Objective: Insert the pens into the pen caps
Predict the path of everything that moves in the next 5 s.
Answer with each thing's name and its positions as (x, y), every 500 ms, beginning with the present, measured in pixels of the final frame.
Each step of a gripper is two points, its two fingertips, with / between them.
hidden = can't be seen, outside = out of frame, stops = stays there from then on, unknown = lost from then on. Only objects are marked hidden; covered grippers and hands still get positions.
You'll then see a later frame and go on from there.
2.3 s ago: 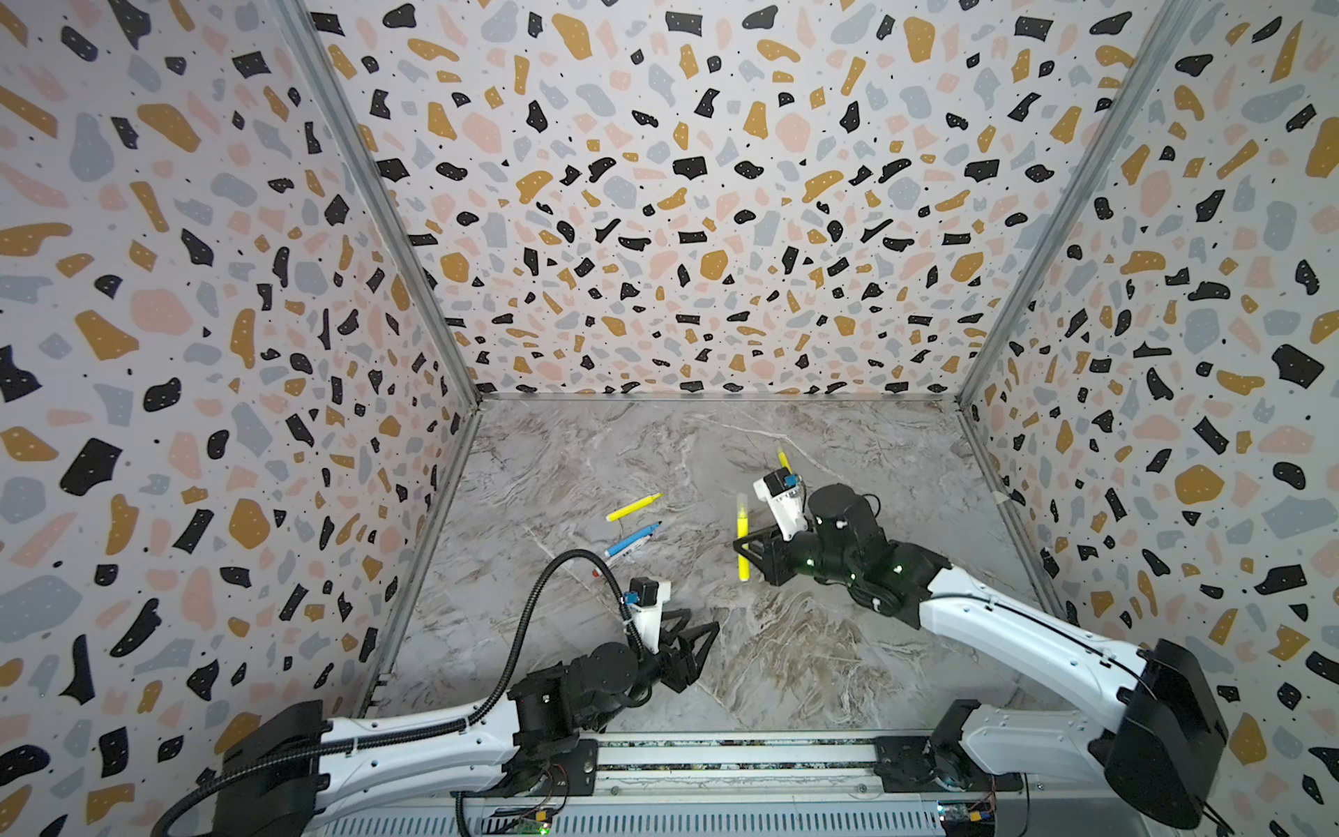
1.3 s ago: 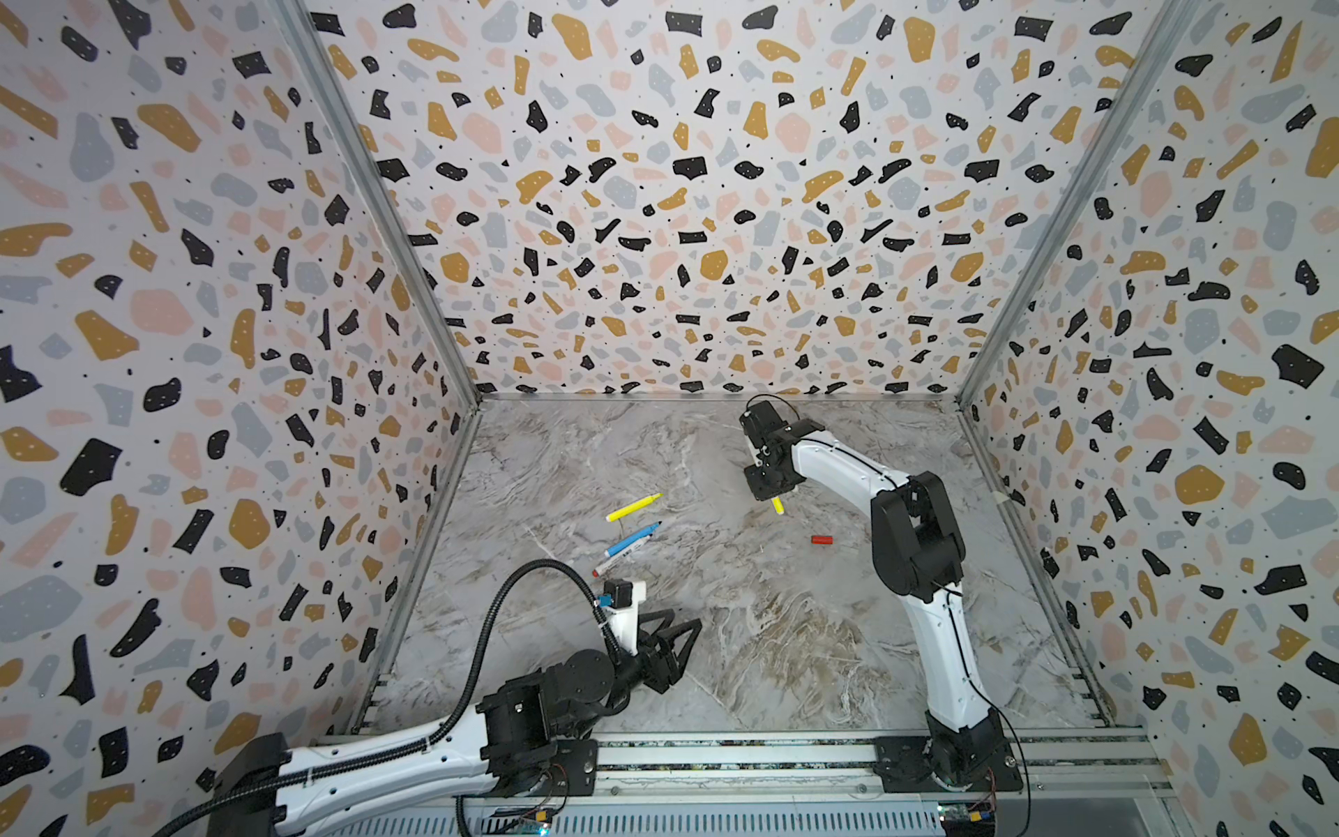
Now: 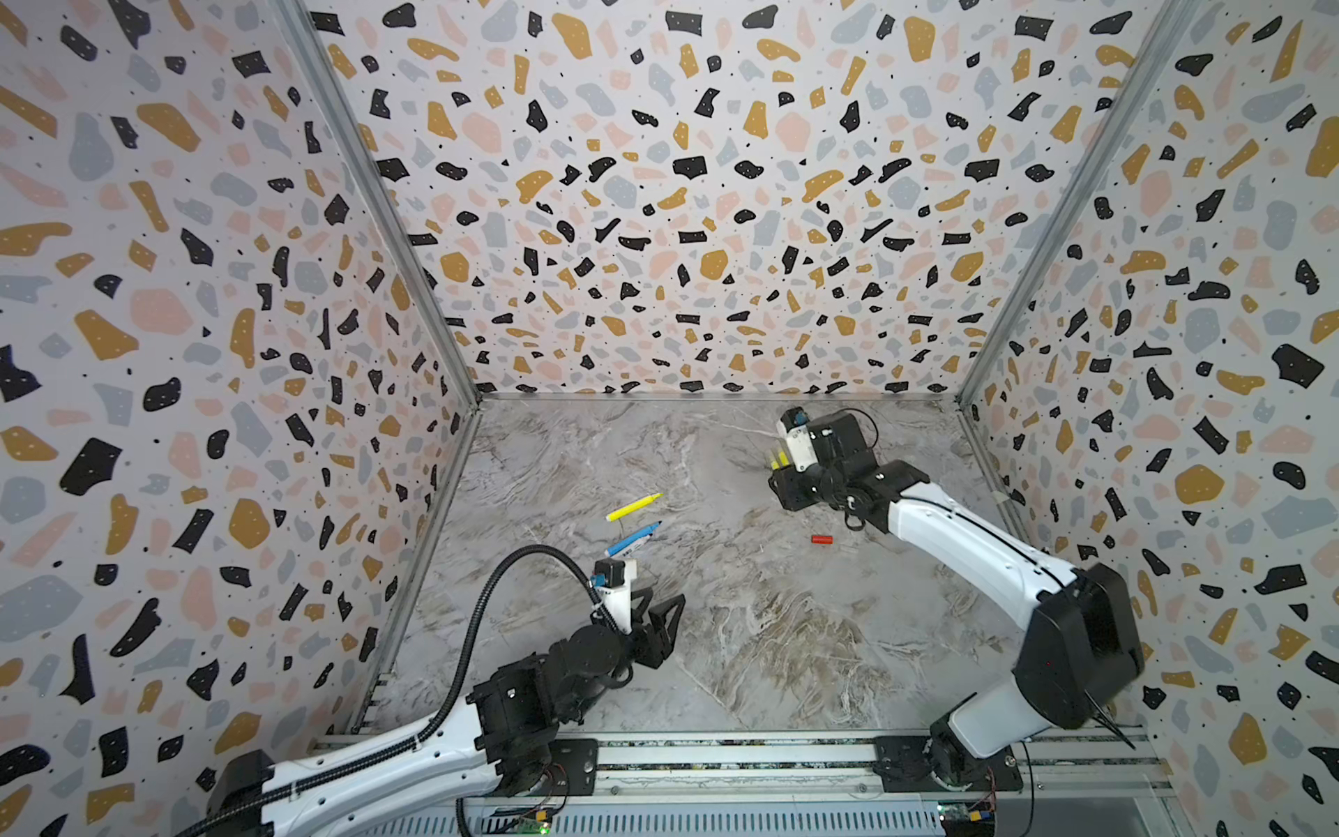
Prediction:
white pen: (621, 555) (621, 555) hidden hidden hidden hidden hidden hidden hidden (705, 565) (724, 575)
robot's left gripper: (653, 591)/(683, 599) (615, 564)/(645, 562) (603, 565)/(633, 562) (603, 558)/(632, 554) (607, 555)/(635, 553) (613, 555)/(639, 554) (619, 566)/(642, 565) (634, 571)/(652, 572) (657, 577)/(663, 579) (690, 578)/(695, 580) (724, 593)/(728, 595)
robot's right gripper: (771, 482)/(796, 473) (780, 523)/(806, 510) (782, 543)/(807, 529) (783, 550)/(807, 535) (782, 555)/(805, 540) (781, 554)/(805, 540) (781, 555)/(805, 541) (785, 553)/(809, 539) (790, 551)/(814, 537) (778, 573)/(798, 561) (756, 582)/(768, 571)

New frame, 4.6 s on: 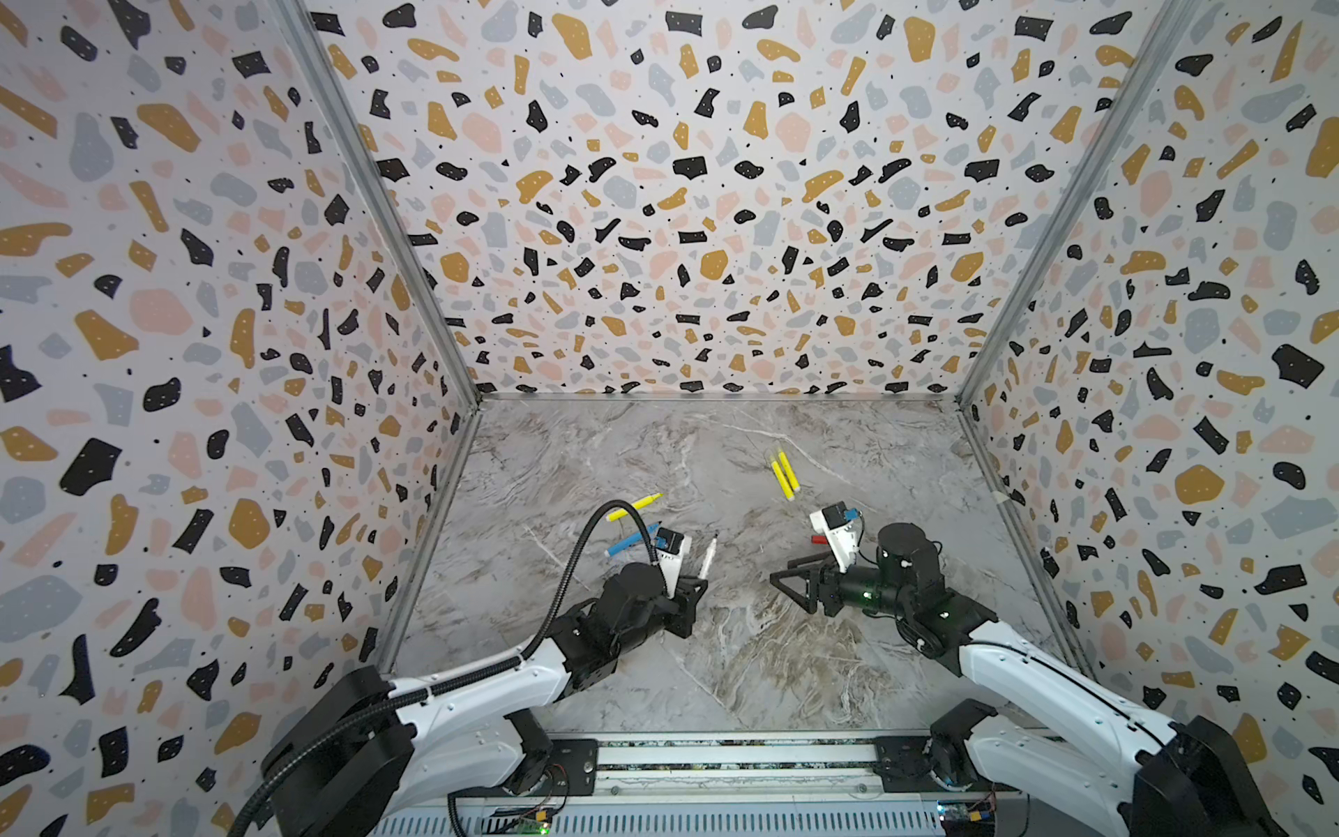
white pen: (705, 565) (730, 579) (747, 588) (748, 584) (747, 584) (746, 585) (740, 587) (731, 590) (722, 592) (707, 598) (705, 598)
robot's left gripper: (700, 583)/(705, 585) (730, 595)/(734, 598) (741, 607)/(746, 610) (742, 602)/(747, 605) (739, 601)/(752, 609) (746, 606)/(750, 608) (745, 605)/(750, 608) (744, 603)/(749, 606) (723, 612)/(727, 615) (709, 618)/(714, 620) (707, 618)/(712, 621)
robot's right gripper: (772, 578)/(788, 567) (749, 585)/(762, 575) (738, 583)/(745, 576) (733, 587)/(735, 584) (733, 587)/(736, 584) (733, 588)/(735, 585) (731, 588)/(735, 585) (739, 579)/(751, 570) (810, 533)/(837, 536) stops

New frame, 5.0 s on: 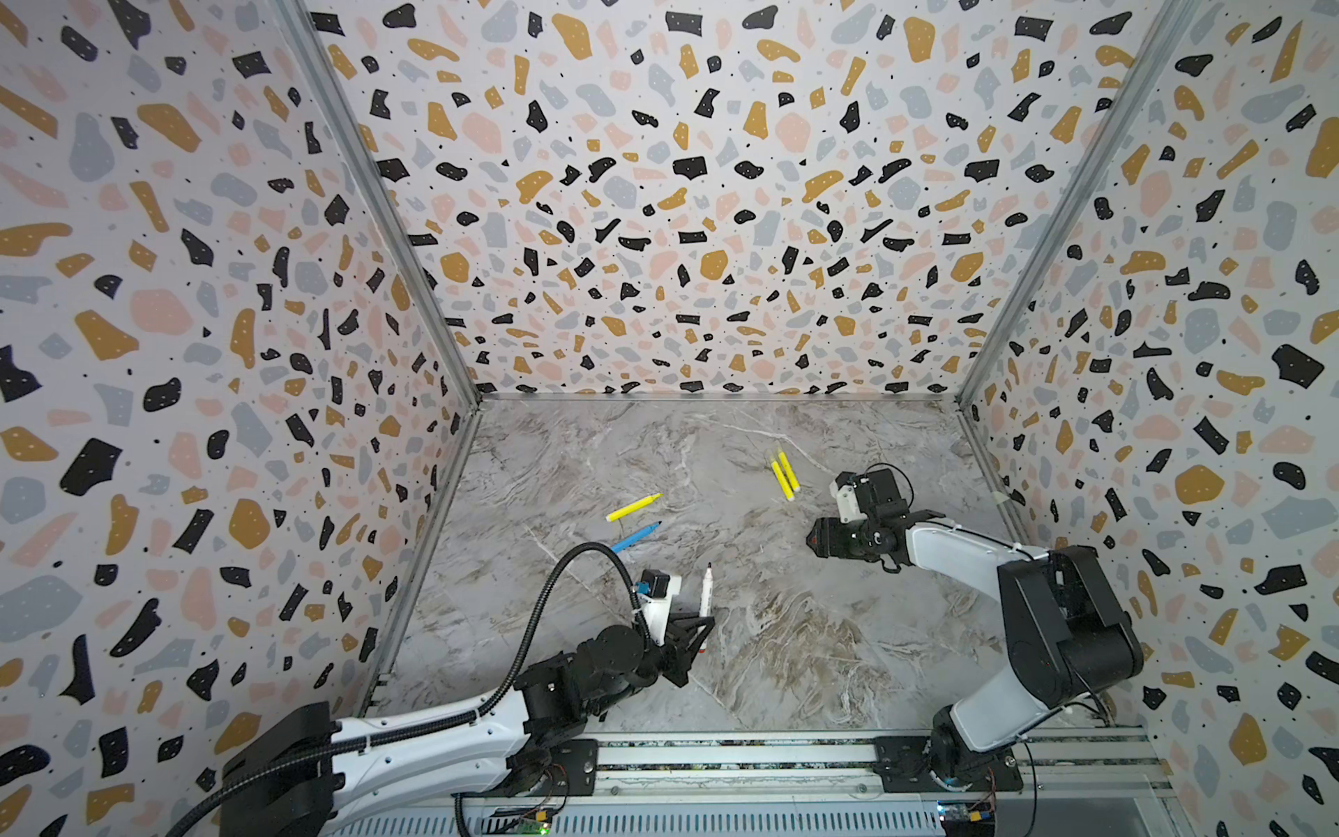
white pen: (705, 598) (705, 599) (705, 601) (703, 601) (701, 601) (699, 597) (697, 596) (690, 595) (678, 592) stops
red pen cap: hidden hidden hidden (795, 542) (791, 536) hidden (766, 538) (741, 536) hidden hidden (711, 529)
robot's left gripper: (707, 618)/(712, 621) (707, 620)/(712, 622) (706, 621)/(711, 623) (704, 621)/(709, 623) (702, 620)/(706, 622) (701, 616)/(705, 618) (700, 616)/(704, 618) (696, 614)/(701, 617) (683, 609)/(688, 612) stops
robot's right gripper: (807, 541)/(836, 543) (803, 542)/(830, 543) (770, 549)/(793, 549) (774, 525)/(799, 523) (782, 534)/(807, 532) (775, 541)/(799, 538) (751, 565)/(773, 559) (725, 507)/(747, 500) (696, 527)/(716, 517) (706, 528)/(717, 521) (720, 553)/(728, 547)

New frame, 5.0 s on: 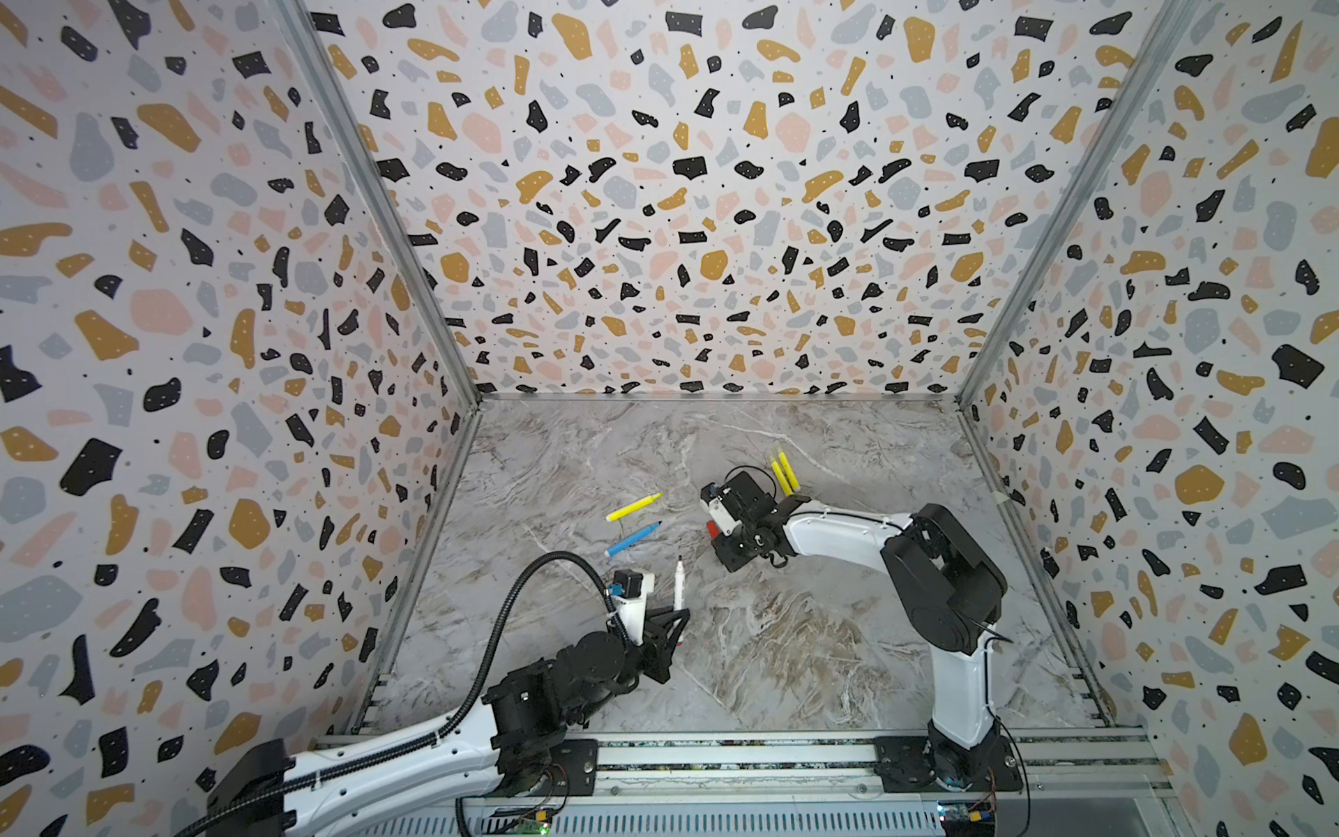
red pen cap: (711, 529) hidden hidden hidden hidden hidden hidden hidden (734, 504) hidden hidden
robot's right gripper: (720, 553)/(728, 547) (710, 544)/(719, 538) (686, 538)/(695, 532) (696, 539)/(705, 534) (709, 536)/(718, 531) (730, 530)/(740, 526) (729, 515)/(744, 509) (720, 517)/(738, 511) (711, 483)/(730, 478) (709, 504)/(723, 500) (720, 515)/(733, 511)

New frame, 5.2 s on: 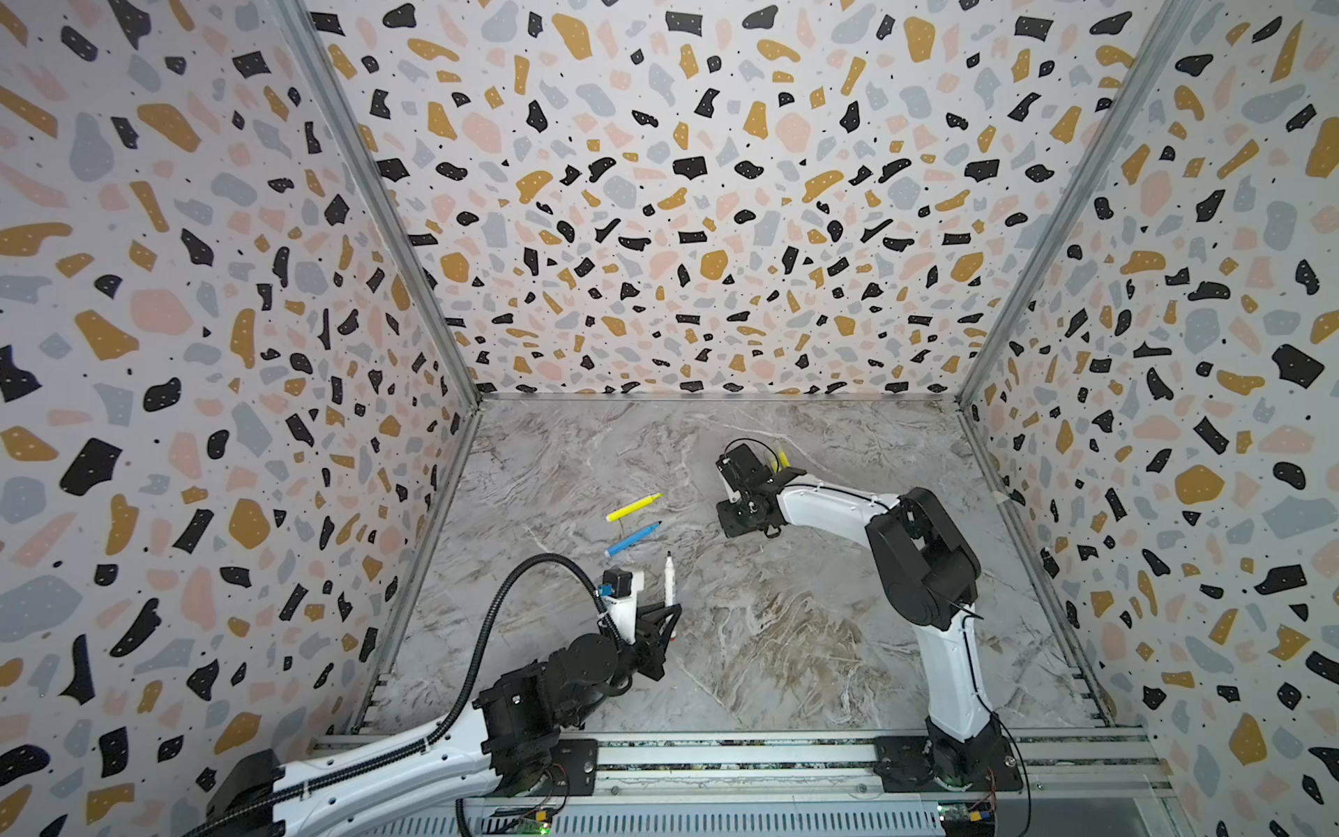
white pen: (669, 586) (671, 586) (674, 587) (674, 587) (671, 586) (669, 586) (669, 585) (666, 584) (669, 585) (697, 599) (732, 615)
robot's left gripper: (674, 607)/(679, 608) (675, 607)/(680, 608) (678, 606)/(684, 608) (679, 605)/(684, 606) (677, 604)/(682, 606) (676, 603)/(681, 605) (675, 603)/(680, 605) (673, 603)/(678, 605) (673, 605)/(678, 606) (696, 612)/(700, 615) (735, 632)/(739, 636)
robot's right gripper: (727, 522)/(740, 518) (736, 523)/(753, 518) (776, 511)/(803, 513) (752, 504)/(780, 511) (753, 511)/(779, 519) (758, 515)/(780, 523) (762, 525)/(783, 533) (765, 528)/(778, 531) (772, 535)/(780, 537) (776, 513)/(782, 513) (781, 529)/(784, 525)

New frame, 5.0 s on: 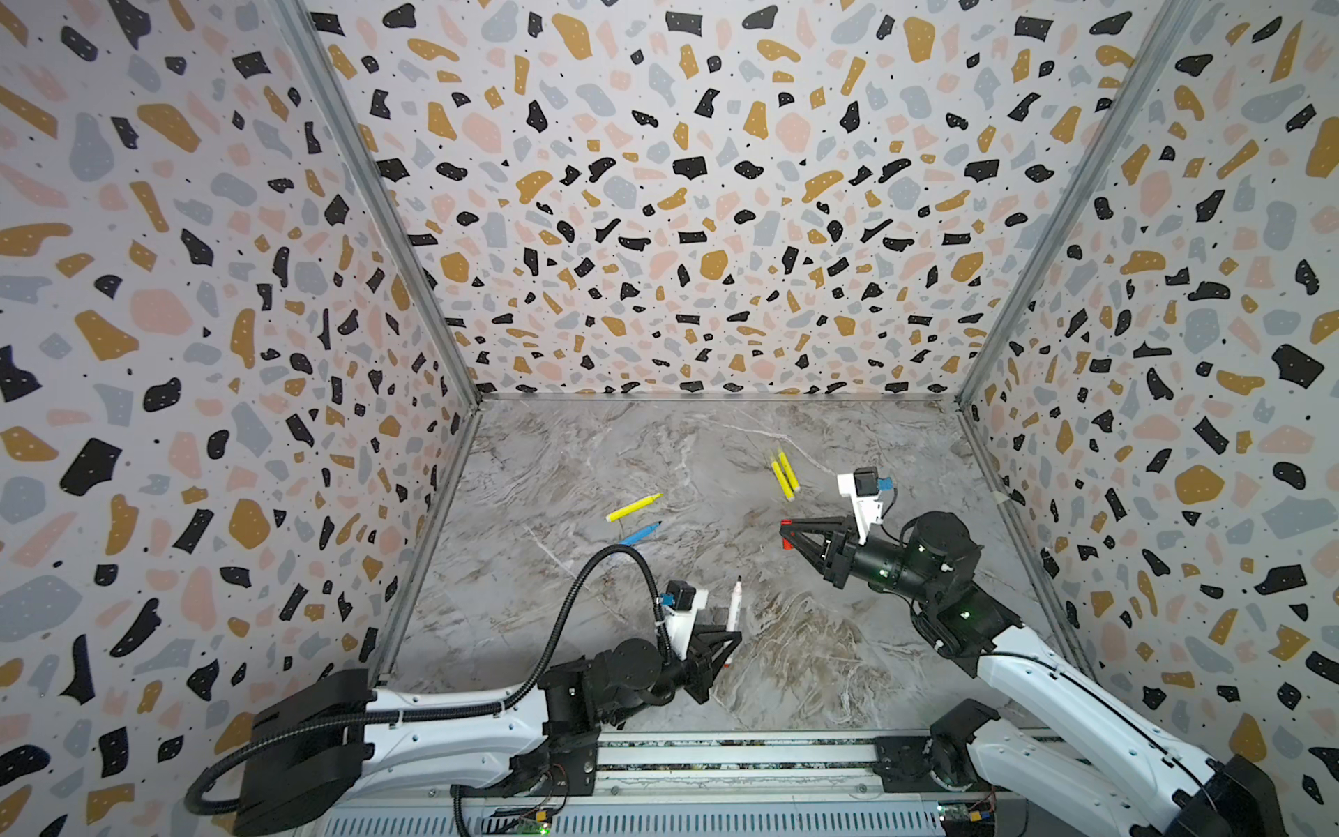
red pen cap: (787, 534) (780, 555) (770, 555) (759, 555) (753, 560) (752, 574) (748, 587) (743, 598) (736, 598) (732, 570) (731, 564)
robot's right gripper: (781, 529)/(784, 525) (779, 549)/(779, 544) (767, 540)/(768, 537) (755, 542)/(755, 538) (747, 552)/(747, 548) (749, 569)/(749, 565) (743, 589)/(744, 583) (740, 602)/(741, 595) (731, 608)/(733, 601) (756, 623)/(760, 596) (739, 618)/(748, 597)

